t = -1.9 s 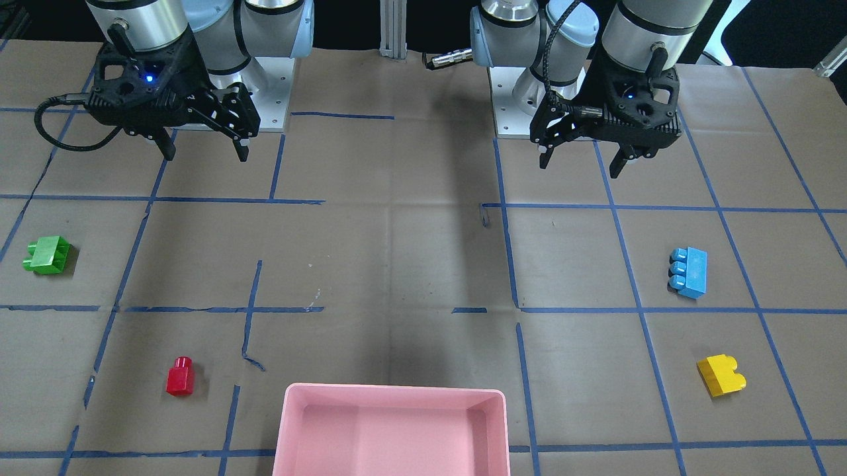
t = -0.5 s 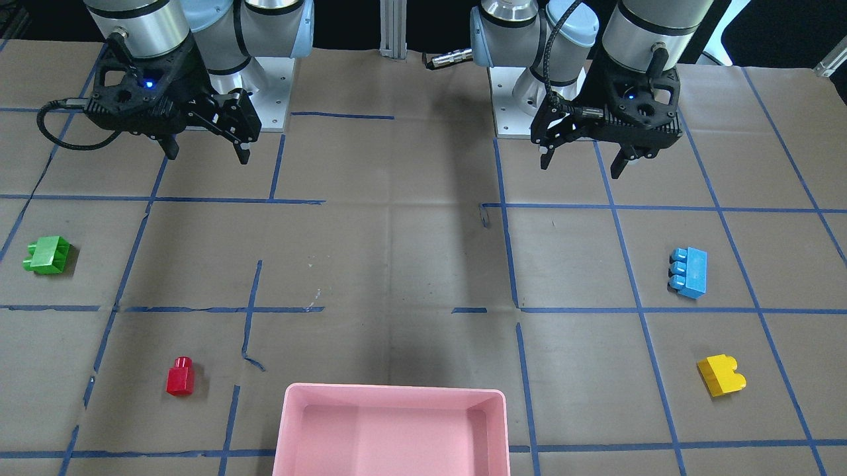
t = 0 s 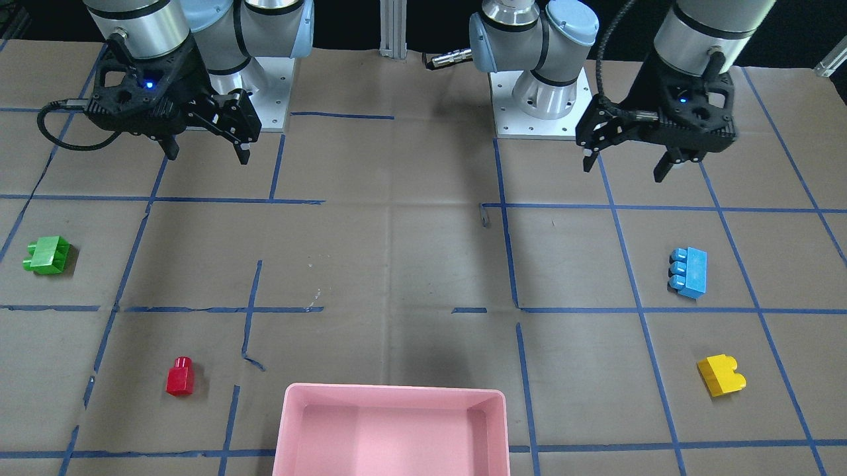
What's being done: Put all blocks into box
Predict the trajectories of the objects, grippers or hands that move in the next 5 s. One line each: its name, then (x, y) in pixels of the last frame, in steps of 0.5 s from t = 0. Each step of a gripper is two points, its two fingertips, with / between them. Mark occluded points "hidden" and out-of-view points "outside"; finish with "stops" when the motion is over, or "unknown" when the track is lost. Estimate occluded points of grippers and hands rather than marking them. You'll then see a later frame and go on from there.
robot's left gripper: (650, 179)/(586, 170) (748, 181)/(685, 168) (784, 176)/(731, 160) (758, 196)/(710, 182) (745, 230)/(699, 216) (730, 266)/(684, 250) (721, 285)/(677, 269) (712, 284)/(669, 267) stops
robot's right gripper: (245, 162)/(180, 157) (245, 162)/(181, 158) (246, 162)/(182, 158) (180, 171)/(117, 166) (65, 168)/(1, 168) (51, 195)/outside (28, 231)/outside (39, 256)/outside (55, 263)/(7, 258) (66, 263)/(19, 260) (66, 262)/(19, 260)

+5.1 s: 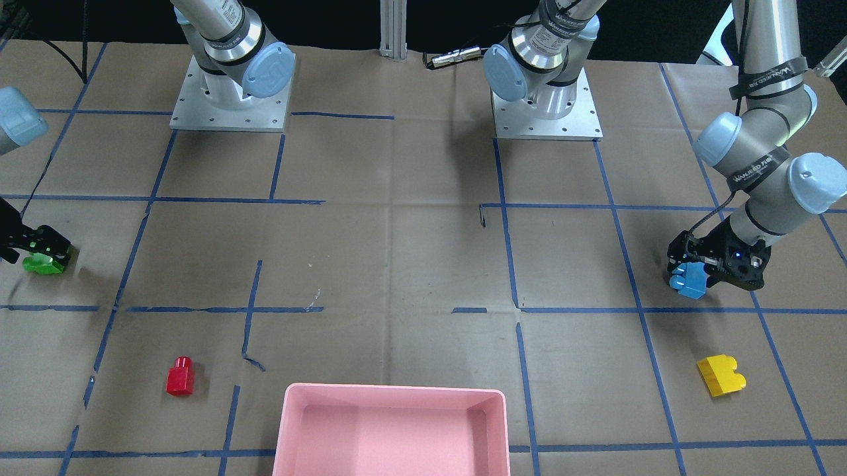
blue block: (688, 271) (689, 273) (695, 278) (713, 289) (730, 299) (671, 333) (546, 386) (482, 414) hidden hidden (429, 471)
green block: (48, 255) (48, 255) (47, 255) (46, 256) (44, 256) hidden hidden hidden (4, 288) (87, 297) (195, 311)
robot's left gripper: (706, 283)/(668, 268) (698, 283)/(671, 271) (702, 283)/(675, 271) (743, 282)/(712, 269) (782, 285)/(745, 268) (695, 352)/(652, 343) (557, 391)/(513, 393) (487, 444)/(444, 450) (468, 474)/outside (485, 473)/outside (604, 446)/(530, 448)
robot's right gripper: (65, 262)/(18, 259) (59, 258)/(13, 255) (62, 257)/(17, 254) (62, 258)/(20, 254) (59, 258)/(29, 256) (44, 256)/(13, 254) outside outside outside (107, 292)/(57, 292) (225, 309)/(178, 313)

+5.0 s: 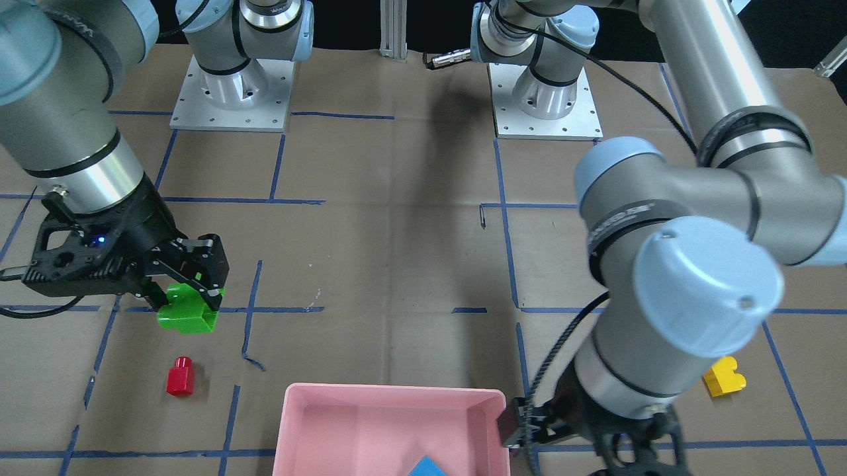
green block: (189, 307) (291, 386) (367, 446) (379, 455) (388, 463) stops
yellow block: (721, 376) (721, 376) (721, 376) (721, 376) (721, 376) (723, 375) (730, 374) (737, 374) (748, 371) (770, 361) (673, 394)
robot's left gripper: (592, 448)/(519, 451) (774, 414)/(707, 419) (846, 370)/(794, 379) (804, 365)/(757, 374) (756, 366)/(713, 374) (745, 371)/(702, 379) (743, 372)/(702, 380) (740, 368)/(712, 374) (759, 368)/(731, 374) (791, 353)/(759, 359) (769, 374)/(725, 372)
robot's right gripper: (219, 307)/(172, 310) (332, 375)/(285, 385) (396, 439)/(352, 452) (412, 444)/(357, 462) (409, 439)/(342, 462) (328, 406)/(251, 429) (183, 342)/(98, 357) (183, 333)/(112, 341) (210, 330)/(152, 337) (207, 339)/(151, 344) (206, 352)/(151, 358)

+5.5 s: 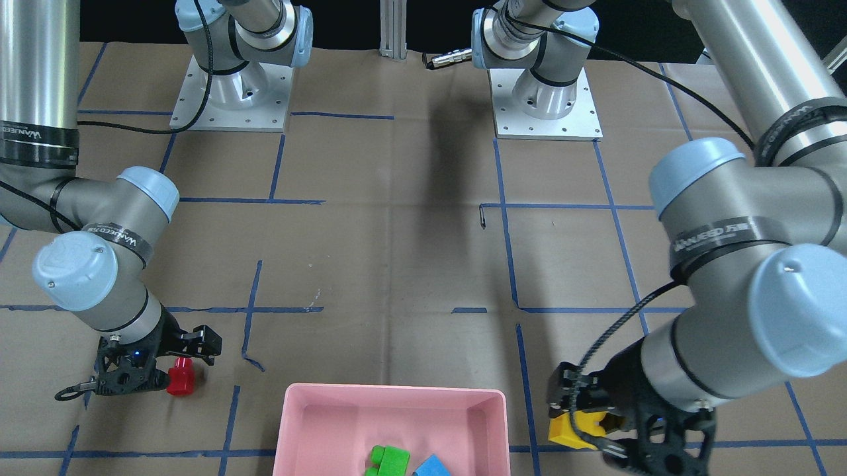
red block: (181, 377) (181, 377) (181, 377) (182, 377) (183, 377) (162, 379) (161, 387) (264, 421) (357, 449) (366, 420) (360, 420)
robot's left gripper: (597, 425)/(553, 410) (486, 464)/(445, 444) outside outside (590, 471)/(514, 462) (711, 393)/(632, 389) (662, 272)/(595, 274) (624, 212)/(559, 212) (616, 193)/(552, 192) stops
robot's right gripper: (211, 360)/(157, 366) (213, 363)/(160, 369) (212, 364)/(159, 370) (210, 368)/(157, 374) (200, 371)/(175, 374) (178, 377)/(156, 379) (173, 375)/(147, 377) (296, 402)/(272, 402) (373, 442)/(350, 443) (394, 448)/(344, 449) (381, 443)/(315, 450)

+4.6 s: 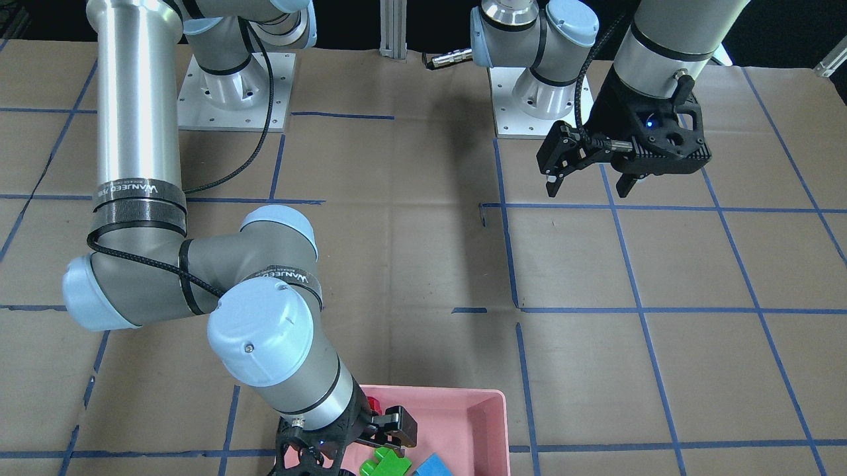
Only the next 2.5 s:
red block: (368, 413) (357, 423) (347, 433) stops
robot's right gripper: (397, 448)/(338, 450) (364, 431)/(295, 442) (283, 320)/(208, 334) (251, 200)/(180, 207) (253, 172)/(188, 177) (252, 174)/(186, 179)

